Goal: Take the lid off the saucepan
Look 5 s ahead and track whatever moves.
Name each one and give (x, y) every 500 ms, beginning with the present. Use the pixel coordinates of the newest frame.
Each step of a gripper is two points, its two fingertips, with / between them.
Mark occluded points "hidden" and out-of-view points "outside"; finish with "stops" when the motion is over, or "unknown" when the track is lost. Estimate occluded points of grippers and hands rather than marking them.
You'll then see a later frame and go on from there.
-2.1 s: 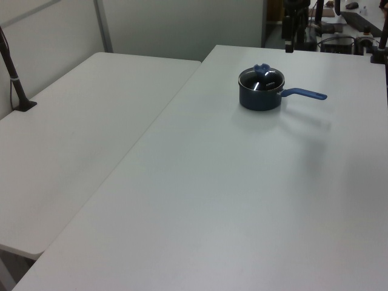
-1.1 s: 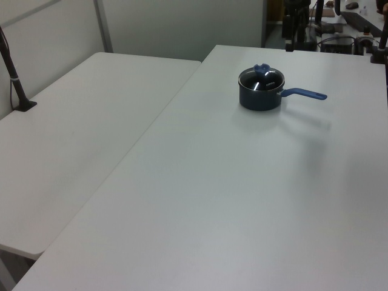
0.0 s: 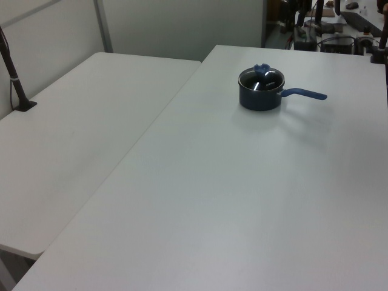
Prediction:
gripper: (299, 26)/(283, 33) (289, 36)/(270, 42) (282, 55)/(261, 58) (275, 60)/(254, 63) (268, 71)/(248, 74) (266, 62)/(249, 64) (267, 61)/(249, 63) (266, 64)/(248, 67) (264, 67)/(247, 70) (269, 69)/(251, 73) (269, 70)/(251, 74)

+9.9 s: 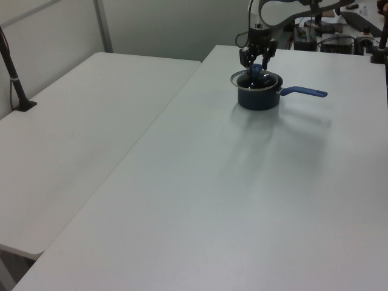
glass lid with blue knob: (255, 78) (250, 82) (245, 87) (239, 97) (239, 110) (241, 120) (246, 127) (252, 130) (259, 136) (263, 141) (264, 145)
gripper: (263, 70)/(250, 75) (259, 73)/(245, 79) (254, 78)/(240, 83) (247, 86)/(233, 92) (247, 101)/(233, 108) (249, 109)/(236, 117) (253, 116)/(240, 124) (258, 117)/(246, 126) (266, 123)/(254, 133) (272, 132)/(260, 143) (272, 133)/(261, 143)

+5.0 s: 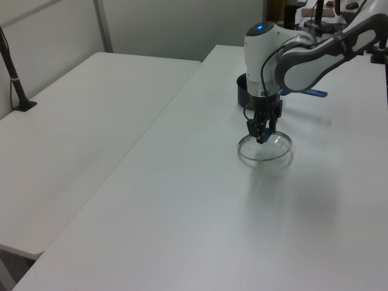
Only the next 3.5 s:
gripper: (272, 133)/(261, 143) (271, 139)/(260, 149) (272, 139)/(260, 150) (273, 133)/(256, 148) (272, 110)/(254, 124) (283, 75)/(270, 87) (290, 43)/(278, 52) (290, 44)/(277, 53)

